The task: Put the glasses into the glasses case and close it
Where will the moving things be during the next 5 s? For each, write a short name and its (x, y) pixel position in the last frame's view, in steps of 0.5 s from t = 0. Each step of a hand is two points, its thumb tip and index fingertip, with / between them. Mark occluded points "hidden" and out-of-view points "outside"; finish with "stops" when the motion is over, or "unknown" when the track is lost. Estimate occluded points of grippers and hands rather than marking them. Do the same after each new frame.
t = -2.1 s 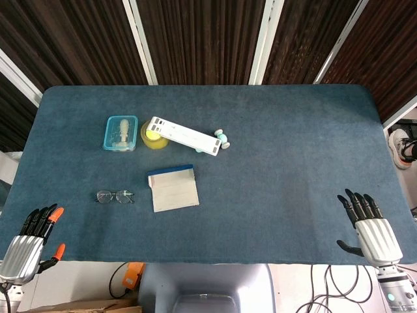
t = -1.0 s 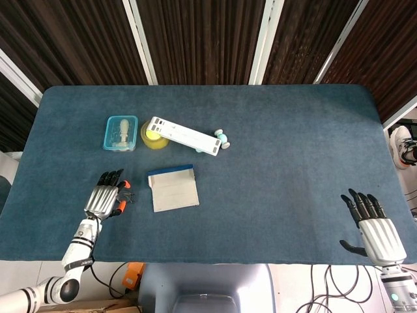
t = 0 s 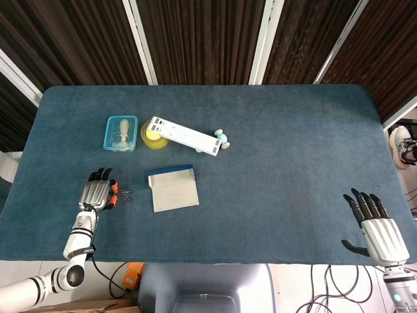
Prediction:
wire-frame glasses: (113, 195) (112, 192) (119, 188) (141, 186) (175, 183) (179, 176) (178, 175) (177, 178) (176, 182) stops
left robot hand: (115, 195)/(117, 190) (113, 191)/(115, 189) (120, 186)/(122, 186) (141, 185)/(143, 184) (174, 182)/(175, 178) (179, 177)/(180, 173) (177, 177)/(179, 173) (176, 178)/(179, 174) (175, 180)/(178, 176) (179, 183)/(184, 172) (186, 188)/(196, 171)
right robot hand: (342, 241)/(344, 195) (341, 241)/(343, 195) (342, 242)/(343, 196) (343, 242)/(345, 195) (345, 241)/(348, 194) (351, 239)/(355, 192) (350, 238)/(355, 191) (350, 238)/(355, 191) (350, 239)/(355, 191) (349, 240)/(354, 192) (348, 241)/(352, 193)

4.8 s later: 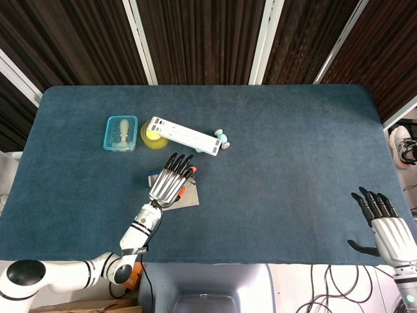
blue folding glasses case: (173, 188) (173, 188) (173, 188) (173, 188) (173, 188) (173, 188) (173, 188) (172, 188) (171, 187) (171, 182) (171, 180)
left robot hand: (184, 187)/(195, 169) (189, 189)/(197, 173) (185, 187)/(191, 177) (171, 203)/(180, 186) (164, 213)/(172, 194) (168, 216)/(174, 199) (170, 214)/(174, 197) (170, 211)/(173, 196) (170, 208)/(172, 196) (168, 201)/(170, 193) (167, 195)/(168, 190)
right robot hand: (348, 241)/(352, 194) (349, 241)/(353, 192) (349, 241)/(352, 193) (346, 243)/(348, 196) (344, 245)/(345, 198) stops

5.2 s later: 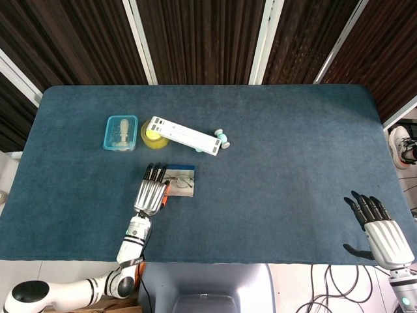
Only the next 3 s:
wire-frame glasses: (174, 181) (178, 192) (176, 189) (177, 186) hidden hidden hidden
blue folding glasses case: (171, 180) (175, 190) (175, 188) (176, 186) (175, 184) (174, 179) (174, 179)
left robot hand: (167, 195)/(168, 190) (166, 200)/(167, 194) (163, 192)/(164, 188) (168, 185)/(169, 180) (168, 180)/(169, 174) (166, 173)/(168, 169) (168, 171)/(171, 151)

